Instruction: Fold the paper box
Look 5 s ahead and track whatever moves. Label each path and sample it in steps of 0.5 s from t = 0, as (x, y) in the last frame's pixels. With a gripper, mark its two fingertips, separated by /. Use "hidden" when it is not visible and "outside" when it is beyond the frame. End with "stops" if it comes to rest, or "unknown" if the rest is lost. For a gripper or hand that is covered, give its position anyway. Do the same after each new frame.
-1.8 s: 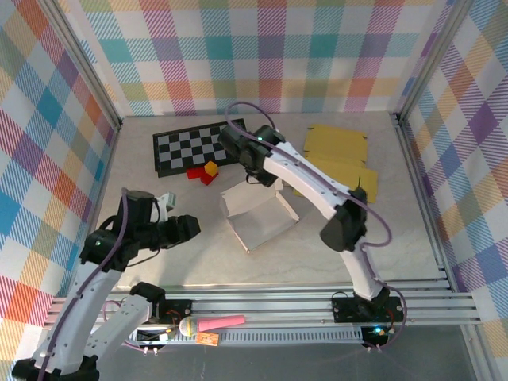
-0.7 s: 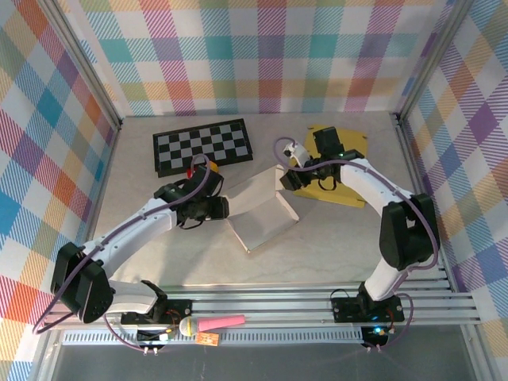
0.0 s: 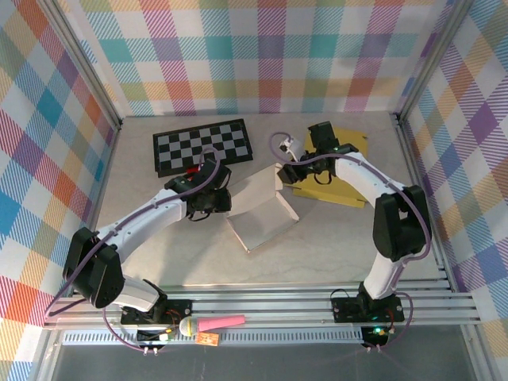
white paper box: (257, 208) (257, 207) (259, 203) (253, 191) (249, 190) (249, 197) (250, 202) (256, 199) stops
robot's left gripper: (219, 203)/(225, 203) (222, 201)/(224, 201) (225, 195)/(225, 195) (216, 174)/(217, 173) (215, 177)/(215, 177) (217, 182)/(217, 182) (222, 186)/(222, 186) (225, 187)/(225, 187) (224, 183)/(225, 183) stops
robot's right gripper: (277, 176)/(283, 169) (275, 174)/(279, 170) (281, 172)/(281, 172) (273, 162)/(274, 162) (270, 168)/(271, 168) (273, 179)/(274, 178) (265, 188)/(280, 186) (267, 174)/(289, 178) (300, 135)/(317, 146) (281, 171)/(292, 181) (280, 177)/(289, 185)

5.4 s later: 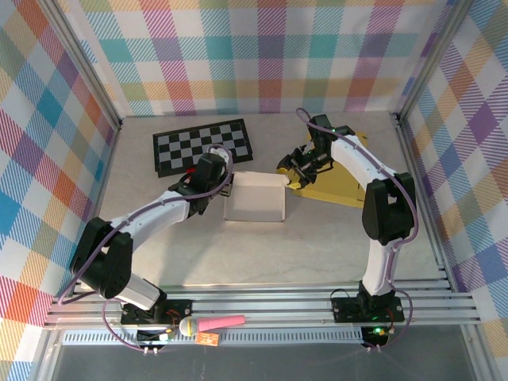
white paper box: (256, 197) (258, 196) (260, 195) (257, 197) (252, 204) (247, 203) (244, 200) (243, 200) (244, 202) (245, 206) (248, 211)
robot's left gripper: (225, 175)/(225, 175) (227, 175)/(227, 175) (228, 174)/(228, 174) (227, 174)/(227, 174) (225, 182)/(226, 182) (218, 187)/(229, 188) (209, 197)/(226, 199) (186, 154)/(206, 147) (209, 166)/(225, 162) (210, 179)/(224, 176) (211, 191)/(225, 189)
robot's right gripper: (277, 175)/(287, 185) (287, 165)/(299, 177) (282, 170)/(292, 180) (277, 178)/(284, 185) (276, 189)/(282, 193) (272, 197)/(278, 199) (270, 199)/(276, 201) (270, 199)/(280, 204) (268, 197)/(279, 202) (267, 200)/(279, 208) (266, 204)/(279, 213)

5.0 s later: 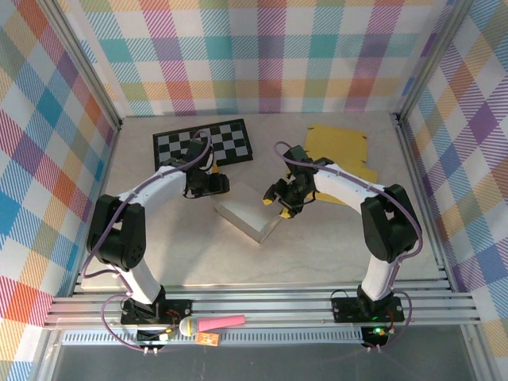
white paper box: (248, 211) (250, 217) (250, 219) (250, 220) (251, 220) (251, 221) (251, 221) (251, 221) (254, 220) (253, 217) (253, 214)
robot's left gripper: (211, 191)/(225, 189) (210, 205)/(226, 203) (211, 214)/(225, 213) (215, 216)/(224, 215) (213, 218)/(225, 216) (217, 218)/(226, 216) (221, 218)/(227, 217) (223, 217)/(226, 216) stops
robot's right gripper: (266, 204)/(279, 214) (272, 219)/(286, 228) (275, 224)/(285, 229) (277, 221)/(283, 224) (277, 218)/(283, 220) (277, 217)/(282, 219) (276, 218)/(281, 219) (276, 218)/(281, 219) (276, 216)/(289, 221) (275, 213)/(287, 221) (265, 207)/(277, 215)

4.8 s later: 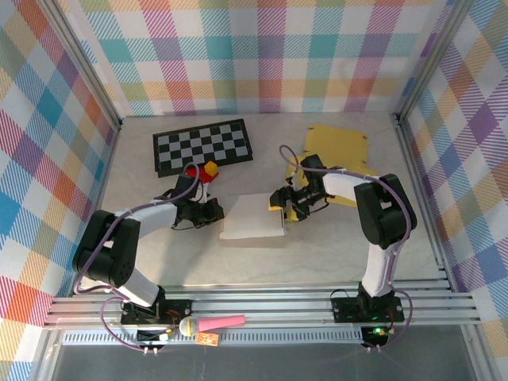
white paper box: (252, 216) (253, 212) (253, 209) (257, 211) (262, 216) (266, 217) (268, 216) (269, 214) (266, 214) (265, 214) (256, 217)
robot's left gripper: (223, 216)/(223, 216) (222, 216)/(222, 216) (217, 195)/(226, 194) (239, 213)/(246, 226) (241, 215)/(245, 231) (247, 218)/(250, 229) (252, 214)/(254, 222) stops
robot's right gripper: (269, 209)/(282, 218) (261, 204)/(270, 212) (264, 201)/(269, 207) (270, 202)/(275, 212) (273, 210)/(276, 218) (277, 218)/(283, 232) (293, 198)/(300, 217) (293, 205)/(301, 217) (283, 205)/(290, 214) (283, 205)/(286, 209) (281, 208)/(283, 212)

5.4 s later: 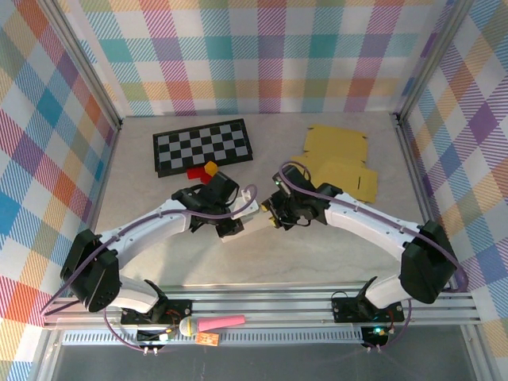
robot's left gripper: (236, 218)/(239, 226) (234, 217)/(237, 225) (233, 217)/(236, 224) (234, 217)/(237, 225) (234, 217)/(237, 225) (234, 218)/(237, 225) (234, 218)/(237, 225) (234, 218)/(237, 225) (234, 217)/(237, 223) (234, 216)/(238, 224) (231, 209)/(239, 220)
robot's right gripper: (265, 209)/(270, 218) (282, 184)/(292, 186) (280, 203)/(287, 195) (274, 198)/(278, 193) (276, 200)/(280, 196) (276, 197)/(279, 194) (277, 197)/(278, 195) (277, 197)/(278, 197) (277, 197)/(278, 197) (279, 201)/(280, 201) (277, 203)/(278, 202)

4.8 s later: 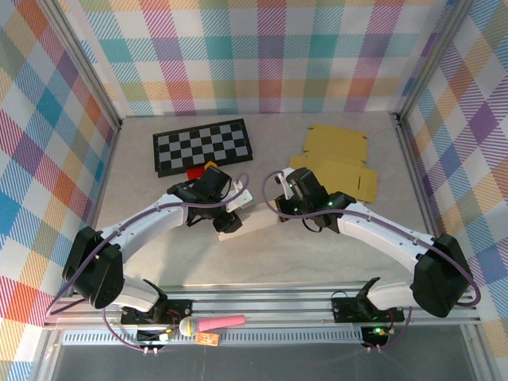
robot's left gripper: (232, 213)/(238, 223) (227, 203)/(238, 215) (205, 206)/(216, 212) (201, 213)/(211, 216) (204, 217)/(211, 218) (208, 216)/(210, 216) (210, 215)/(210, 215) stops

